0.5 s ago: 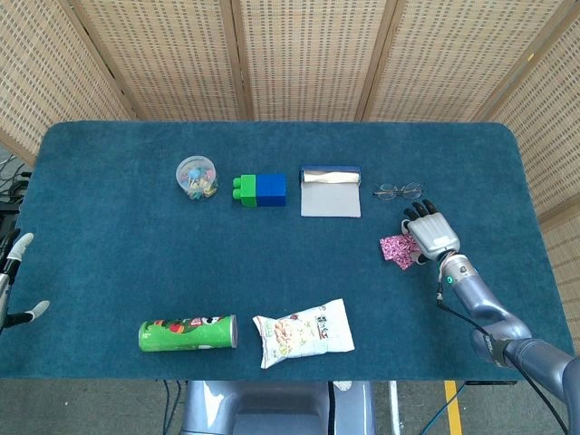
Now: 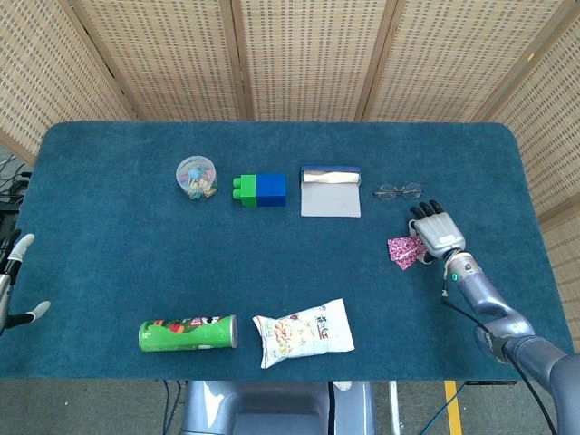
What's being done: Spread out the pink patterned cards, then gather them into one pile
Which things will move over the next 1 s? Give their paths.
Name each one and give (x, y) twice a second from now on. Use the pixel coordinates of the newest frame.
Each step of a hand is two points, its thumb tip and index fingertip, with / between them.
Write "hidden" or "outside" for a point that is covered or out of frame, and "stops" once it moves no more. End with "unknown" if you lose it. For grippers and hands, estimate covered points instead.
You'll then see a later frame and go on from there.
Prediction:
right robot hand: (413, 233)/(413, 209) (414, 227)/(416, 205) (414, 221)/(417, 200)

